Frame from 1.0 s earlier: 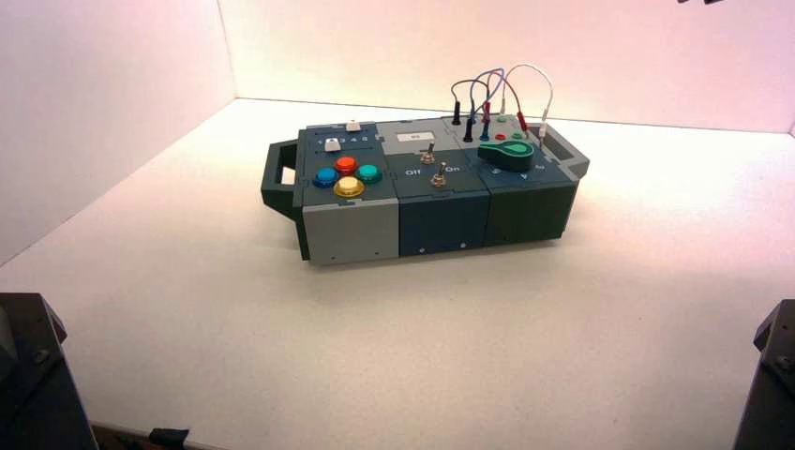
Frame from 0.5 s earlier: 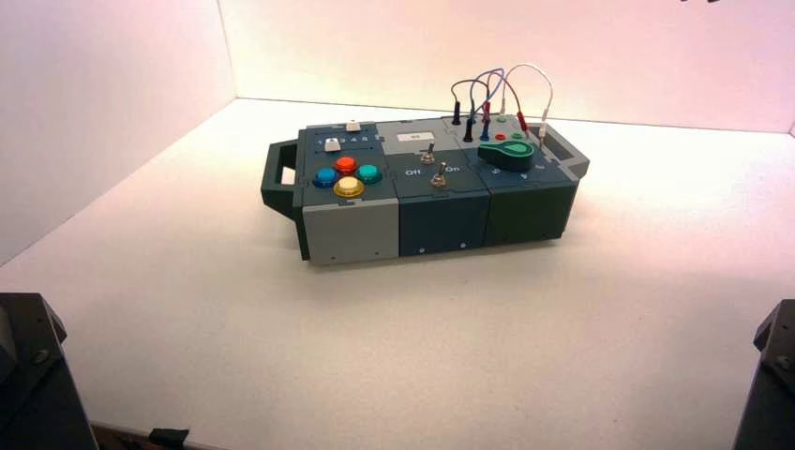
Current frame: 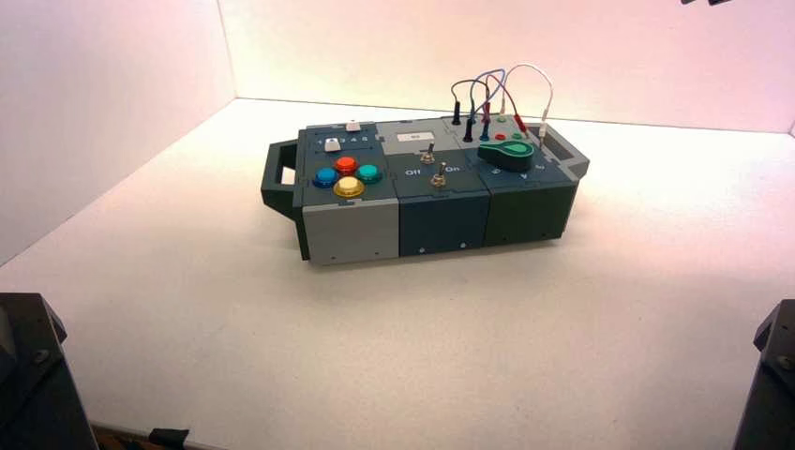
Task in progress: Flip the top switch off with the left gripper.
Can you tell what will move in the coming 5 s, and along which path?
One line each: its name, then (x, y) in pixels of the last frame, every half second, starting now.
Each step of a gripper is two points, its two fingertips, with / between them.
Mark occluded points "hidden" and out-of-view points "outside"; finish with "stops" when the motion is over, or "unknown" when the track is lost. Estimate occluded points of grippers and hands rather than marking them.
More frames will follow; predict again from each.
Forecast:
left gripper: outside outside outside outside (340, 16)/(371, 5) (345, 13)/(376, 0) (348, 16)/(379, 4) (359, 23)/(390, 13) (382, 35)/(406, 27) (417, 66)/(430, 62) (427, 94)/(437, 91)
right gripper: (683, 4)/(711, 5) outside (674, 9)/(704, 11) (624, 48)/(651, 47) (601, 83)/(626, 82) (575, 132)/(598, 130) (565, 148)/(587, 146) (560, 156)/(581, 154) stops

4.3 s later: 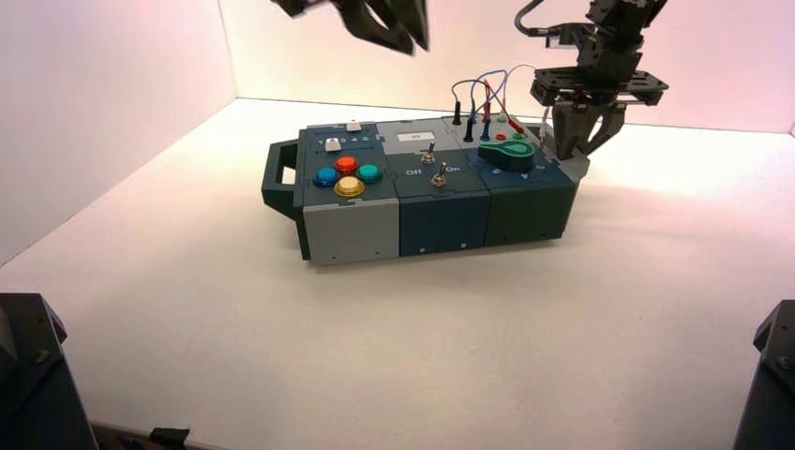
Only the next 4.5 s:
left gripper: (412, 55)/(427, 50) (423, 83)/(434, 79) (434, 112)/(442, 109) (440, 139)/(445, 137) (441, 145)/(446, 144) (439, 152)/(443, 150) (437, 152)/(442, 150) (436, 152)/(441, 150) (425, 153)/(430, 152) (426, 143)/(431, 142)

